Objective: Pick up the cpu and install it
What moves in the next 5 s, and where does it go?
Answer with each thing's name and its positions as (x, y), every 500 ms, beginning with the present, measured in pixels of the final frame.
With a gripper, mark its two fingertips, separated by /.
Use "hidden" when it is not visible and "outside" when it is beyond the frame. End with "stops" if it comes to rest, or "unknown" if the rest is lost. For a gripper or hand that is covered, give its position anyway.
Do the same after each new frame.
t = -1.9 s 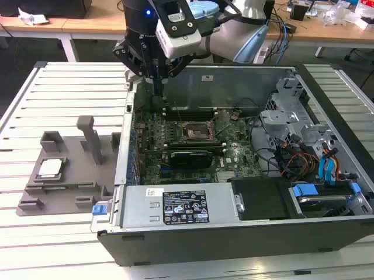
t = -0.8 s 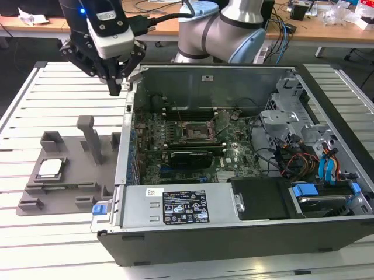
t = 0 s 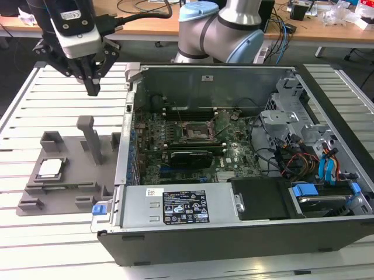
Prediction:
gripper: (98, 99)/(97, 99) (81, 99)/(80, 99) (63, 99)/(63, 99) (53, 100)/(52, 100) (44, 100)/(44, 100) (36, 100)/(36, 100) (26, 100)/(26, 100) (20, 101)/(20, 101) stops

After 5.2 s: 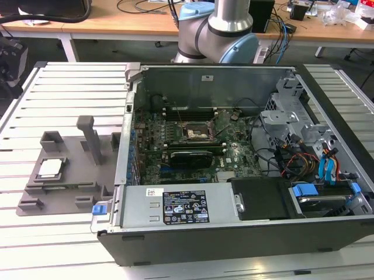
gripper: (25, 102)/(15, 102) (33, 101)/(5, 100) (34, 102)/(6, 102) (36, 105)/(8, 105) (37, 107)/(9, 107) (38, 109)/(10, 108) (39, 110)/(11, 109) (39, 111)/(12, 110) (40, 112)/(13, 111) (41, 113)/(13, 113) (41, 114)/(14, 114)

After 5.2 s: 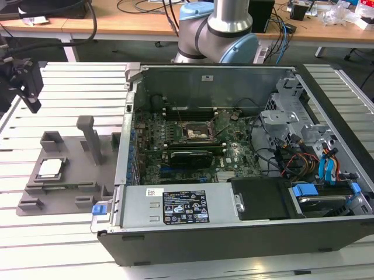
gripper: (42, 115)/(15, 115) (43, 117)/(16, 116) (44, 119)/(18, 119) (45, 121)/(19, 121) (46, 123)/(20, 122) (47, 124)/(21, 124) (48, 126)/(22, 125) (49, 127)/(23, 126) (49, 128)/(24, 128) (50, 130)/(25, 129) (51, 131)/(26, 131)

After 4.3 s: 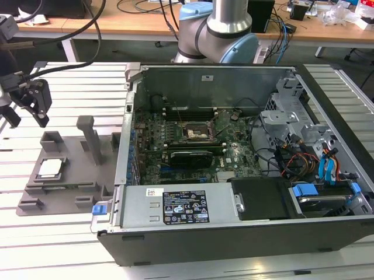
gripper: (50, 129)/(25, 129) (51, 131)/(26, 130) (52, 133)/(27, 132) (53, 135)/(29, 134) (55, 138)/(31, 137) (57, 141)/(33, 140) (58, 146)/(34, 147) (59, 147)/(35, 149) (60, 149)/(36, 150) (61, 151)/(38, 152) (62, 152)/(39, 153)

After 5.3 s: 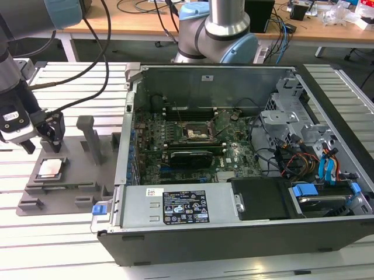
gripper: (62, 153)/(39, 154) (63, 154)/(40, 156) (64, 156)/(41, 158) (66, 158)/(43, 160) (67, 160)/(44, 161) (67, 162)/(44, 163) (67, 168)/(44, 169) stops

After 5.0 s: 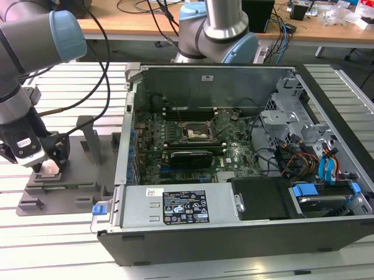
square silver CPU: (50, 167) (50, 167) (49, 166) (48, 165) (47, 163) (45, 161) (44, 160) (43, 158) (41, 155) (39, 153) (37, 150)
gripper: (67, 170)/(45, 172) (66, 169)/(46, 171) (65, 168)/(45, 170) (65, 167)/(45, 169) (64, 166)/(44, 168) (63, 164)/(42, 166) (61, 162)/(41, 164) (61, 161)/(40, 163) (59, 159)/(38, 161) (58, 156)/(36, 158) (56, 154)/(35, 156)

